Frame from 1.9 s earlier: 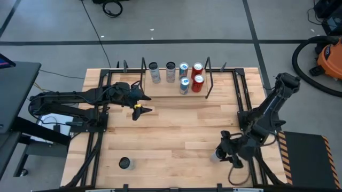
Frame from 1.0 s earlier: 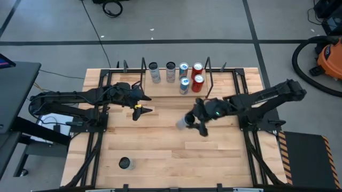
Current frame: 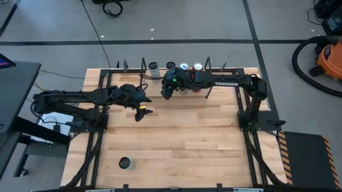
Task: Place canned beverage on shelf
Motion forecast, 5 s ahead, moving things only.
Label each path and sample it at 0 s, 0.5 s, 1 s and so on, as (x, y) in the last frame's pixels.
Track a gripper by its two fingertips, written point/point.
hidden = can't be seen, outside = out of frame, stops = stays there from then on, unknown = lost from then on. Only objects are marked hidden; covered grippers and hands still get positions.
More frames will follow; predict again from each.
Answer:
robot's right gripper: (162, 88)/(168, 82) (164, 84)/(172, 78) (164, 84)/(172, 79) (166, 85)/(173, 80) (165, 85)/(173, 80) (165, 84)/(172, 79) (165, 83)/(173, 78) (164, 84)/(173, 79) (165, 82)/(173, 77) (164, 82)/(173, 77) (162, 82)/(171, 76)

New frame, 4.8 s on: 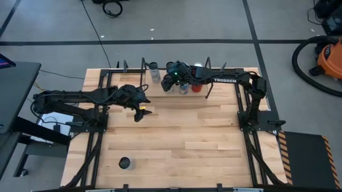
robot's left gripper: (151, 102)/(152, 112) (151, 102)/(152, 112) (151, 102)/(152, 112) (151, 102)/(152, 112) (151, 103)/(152, 113) (152, 113)/(152, 123) (147, 123)/(147, 133) (146, 134)/(148, 144) (134, 140)/(139, 147) (129, 150)/(136, 156) (124, 156)/(132, 162)
robot's right gripper: (162, 82)/(171, 76) (163, 82)/(172, 77) (166, 80)/(176, 75) (165, 77)/(174, 72) (167, 84)/(171, 76) (182, 89)/(186, 79) (188, 93)/(192, 82) (189, 97)/(193, 86) (189, 101)/(193, 89) stops

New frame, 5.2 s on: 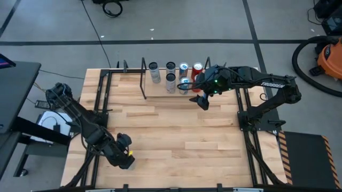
silver can with black lid: (127, 164) (126, 164) (124, 164) (124, 164) (124, 164) (124, 164) (125, 161) (126, 161) (130, 160) (135, 157) (139, 156)
robot's left gripper: (124, 157)/(131, 164) (122, 158)/(130, 165) (125, 150)/(132, 158) (107, 160)/(115, 168) (106, 168)/(114, 178) (109, 161)/(117, 170) (112, 157)/(120, 165) (113, 158)/(122, 167) (113, 159)/(122, 168) (115, 153)/(124, 161) (119, 156)/(127, 165)
robot's right gripper: (189, 100)/(193, 89) (189, 100)/(193, 89) (189, 100)/(193, 89) (188, 105)/(191, 93) (186, 104)/(189, 92) (186, 104)/(189, 93) stops

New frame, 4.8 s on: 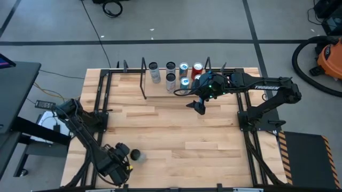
silver can with black lid: (138, 156) (140, 156) (141, 156) (141, 156) (141, 156) (141, 156) (141, 156) (143, 156) (147, 146) (155, 116) (156, 102)
robot's left gripper: (116, 156)/(125, 164) (121, 158)/(129, 166) (124, 156)/(131, 166) (132, 151)/(139, 161) (136, 147)/(144, 157) (138, 150)/(145, 161) (138, 151)/(145, 162) (139, 151)/(145, 159) (142, 139)/(148, 147) (150, 108)/(158, 113) (151, 85)/(160, 86)

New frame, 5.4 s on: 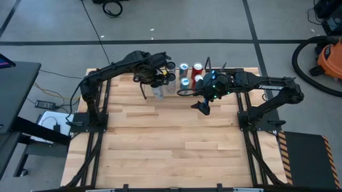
robot's left gripper: (152, 84)/(161, 85) (149, 80)/(158, 80) (149, 80)/(158, 80) (151, 78)/(160, 77) (150, 78)/(159, 78) (149, 78)/(160, 78) (149, 78)/(160, 77) (150, 78)/(160, 78) (149, 78)/(159, 78) (147, 76)/(157, 76) (140, 69)/(149, 71)

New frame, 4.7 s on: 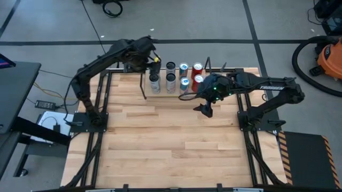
robot's left gripper: (145, 73)/(155, 74) (131, 65)/(140, 69) (102, 67)/(109, 73) (114, 87)/(119, 95) (134, 110)/(135, 119) (136, 127)/(132, 137) (134, 133)/(129, 143) (134, 132)/(129, 142) (134, 130)/(131, 140) (134, 130)/(131, 140) (135, 127)/(132, 137)
robot's right gripper: (193, 110)/(195, 98) (206, 98)/(208, 85) (233, 90)/(233, 76) (226, 108)/(223, 93) (220, 128)/(214, 114) (222, 136)/(214, 123) (223, 139)/(214, 126) (221, 141)/(213, 129) (221, 141)/(213, 129) (221, 140)/(213, 128) (221, 134)/(214, 122)

